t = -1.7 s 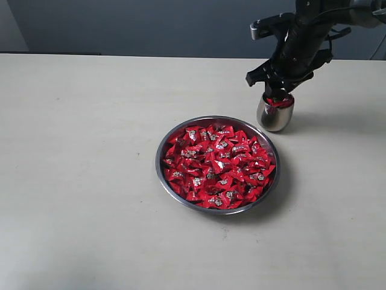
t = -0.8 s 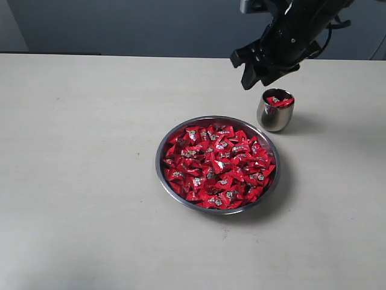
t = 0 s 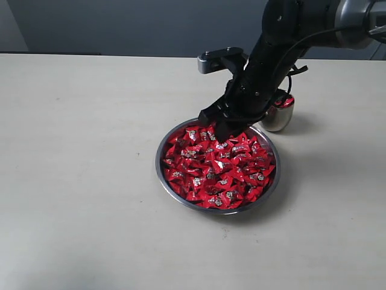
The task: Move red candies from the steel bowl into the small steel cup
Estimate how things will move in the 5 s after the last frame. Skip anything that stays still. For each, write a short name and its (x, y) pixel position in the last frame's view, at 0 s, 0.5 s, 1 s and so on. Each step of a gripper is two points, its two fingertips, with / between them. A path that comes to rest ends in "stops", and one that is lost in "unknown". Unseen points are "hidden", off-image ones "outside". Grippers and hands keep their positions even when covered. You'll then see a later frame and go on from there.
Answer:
red wrapped candy: (221, 165) (221, 165) (221, 165) (221, 165) hidden hidden hidden (221, 167) (223, 165) (224, 155) (235, 124)
robot's right gripper: (216, 141)/(230, 135) (206, 161)/(223, 153) (211, 171)/(227, 162) (210, 172)/(226, 162) (210, 178)/(226, 169) (211, 178)/(227, 169) (214, 178)/(227, 170) (216, 176)/(229, 167) (219, 165)/(225, 161) (220, 160)/(225, 157) (227, 122)/(233, 119)

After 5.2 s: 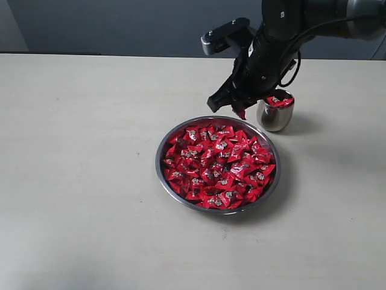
red wrapped candy: (240, 112) (264, 75) (277, 83) (276, 88) (275, 94) stops
robot's right gripper: (235, 109)/(241, 106) (267, 65)/(268, 65) (277, 78)/(277, 78) (279, 81)/(280, 81) (279, 83)/(282, 81) (273, 85)/(288, 79) (222, 103)/(236, 99) (203, 136)/(217, 133) (200, 149)/(214, 147) (200, 158)/(214, 155) (194, 161)/(214, 157)

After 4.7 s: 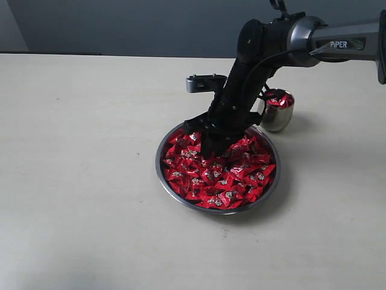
red wrapped candy: (208, 159) (207, 160) (206, 161) (207, 158) (224, 132) (256, 98) (280, 86) (278, 94) (280, 96) stops
robot's right gripper: (201, 158)/(215, 155) (192, 161)/(213, 157) (195, 160)/(209, 157) (205, 159)/(205, 158) (209, 122)/(209, 122) (257, 87)/(258, 87) (280, 75)/(280, 75) (278, 90)/(278, 89) (272, 90)/(286, 87) (274, 90)/(289, 86) (278, 78)/(293, 74)

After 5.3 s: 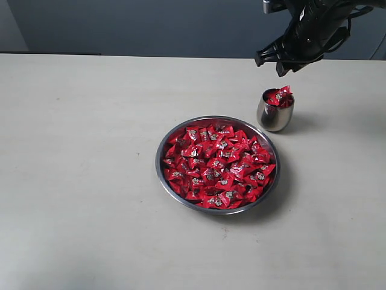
red wrapped candy: (192, 152) (192, 152) (192, 152) (192, 152) (192, 152) (192, 152) (192, 153) (192, 154) (191, 154) (196, 138) (219, 105)
robot's right gripper: (279, 73)/(294, 68) (279, 71)/(294, 67) (244, 80)/(258, 79) (209, 102)/(222, 99) (193, 119)/(205, 115) (183, 147)/(200, 139) (177, 144)/(194, 138) (179, 154)/(195, 147) (187, 150)/(188, 150) (186, 133)/(186, 133) (211, 98)/(211, 98)

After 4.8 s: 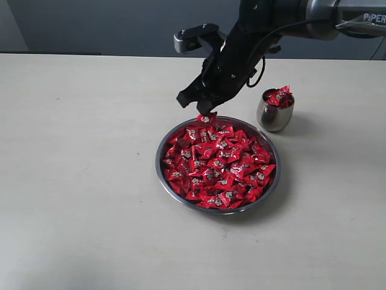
red wrapped candy: (206, 118) (244, 80) (275, 75) (276, 91) (276, 97) (276, 100) (277, 98) (277, 96) stops
robot's right gripper: (198, 113)/(199, 113) (237, 74)/(237, 74) (270, 67)/(270, 67) (274, 82)/(274, 82) (274, 94)/(274, 94) (273, 94)/(274, 94) (275, 87)/(275, 87) (275, 89)/(275, 89) (273, 90)/(276, 88) (270, 89)/(280, 85) (275, 67)/(284, 65)

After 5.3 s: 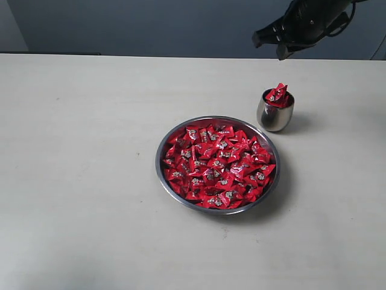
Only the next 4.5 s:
robot's right gripper: (281, 55)/(281, 55) (303, 33)/(303, 33) (354, 25)/(354, 25) outside outside outside outside outside stops

